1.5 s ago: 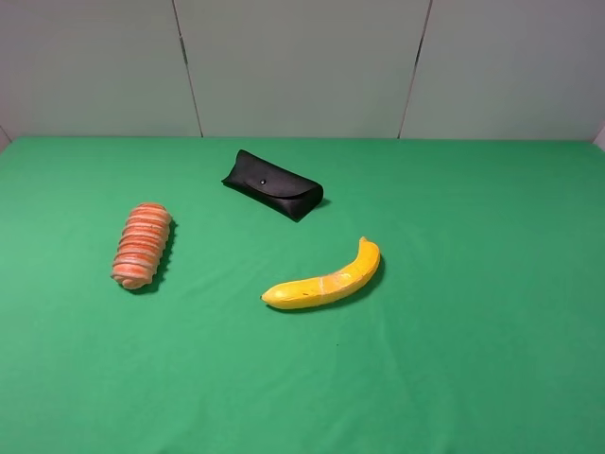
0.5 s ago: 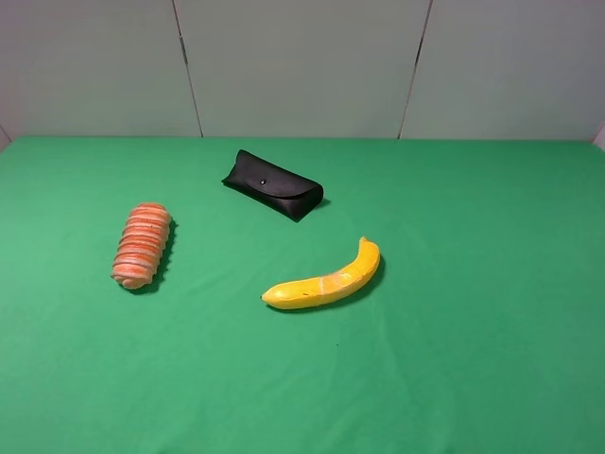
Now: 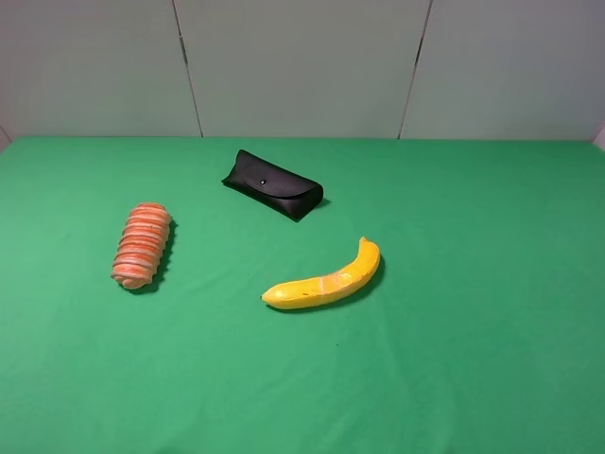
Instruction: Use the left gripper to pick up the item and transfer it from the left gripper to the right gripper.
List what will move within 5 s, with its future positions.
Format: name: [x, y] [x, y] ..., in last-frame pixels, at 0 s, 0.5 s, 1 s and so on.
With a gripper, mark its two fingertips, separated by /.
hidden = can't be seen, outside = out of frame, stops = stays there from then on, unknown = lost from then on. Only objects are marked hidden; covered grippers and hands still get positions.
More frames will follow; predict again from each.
orange ridged bread roll: [142, 245] [142, 245] [142, 245] [142, 245] [142, 245] [143, 246] [142, 247] [128, 240] [96, 213] [87, 194] [127, 179]
left gripper: outside outside [45, 256]/[130, 254] [82, 263]/[158, 263] [104, 264]/[175, 263] [116, 262]/[163, 263] [120, 261]/[152, 263] [107, 252]/[137, 256] [74, 221]/[102, 230] [68, 201]/[92, 213] [105, 191]/[126, 202]

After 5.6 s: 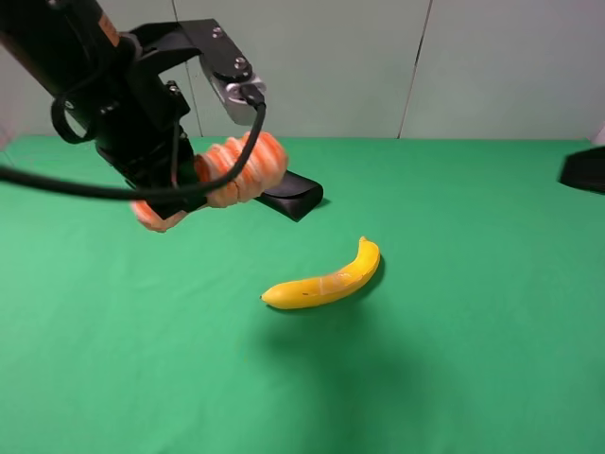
orange ridged bread roll: [212, 180] [270, 175] [342, 201] [388, 189] [405, 192] [414, 197] [404, 200] [399, 201] stops
left gripper: [184, 194]/[199, 205] [228, 190]/[242, 201] [301, 209]/[310, 221] [343, 199]/[353, 210] [360, 201]/[370, 212] [369, 206]/[380, 218] [361, 204]/[390, 239] [346, 200]/[386, 244] [326, 195]/[374, 238] [208, 165]/[246, 250] [83, 148]/[125, 265]
right gripper: [562, 170]/[601, 194] [463, 154]/[517, 181] [441, 138]/[486, 166] [422, 157]/[457, 180] [416, 169]/[440, 186] [418, 176]/[435, 187] [419, 180]/[436, 189] stops

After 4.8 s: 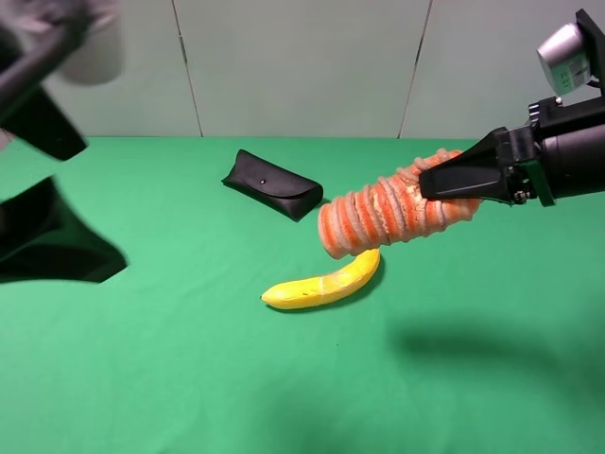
orange ridged bread roll: [397, 204] [399, 201] [405, 192] [407, 189] [411, 191] [434, 207] [448, 201] [440, 189] [449, 205] [448, 220] [447, 226]
right gripper: [421, 184]/[437, 191] [422, 182]/[438, 189] [427, 173]/[443, 181] [428, 171]/[444, 178] [432, 173]/[448, 180] [452, 188]/[467, 193] [461, 181]/[478, 184] [452, 170]/[470, 174] [462, 188]/[480, 191] [455, 200]/[499, 210] [455, 194]/[514, 209]

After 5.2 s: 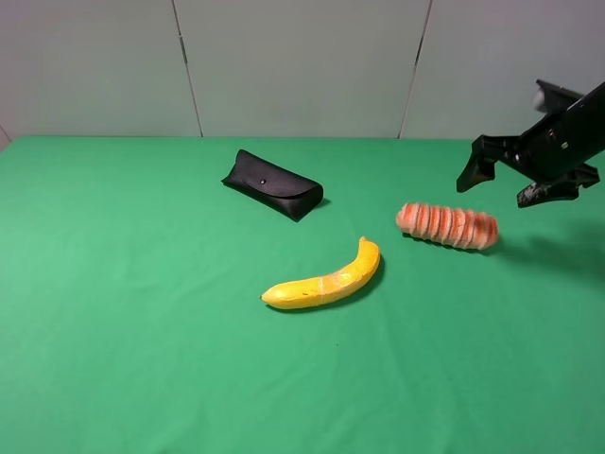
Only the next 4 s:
right gripper: [458, 187]/[519, 201] [504, 192]/[549, 203] [550, 197]/[580, 205] [586, 201]/[603, 206] outside outside outside outside outside

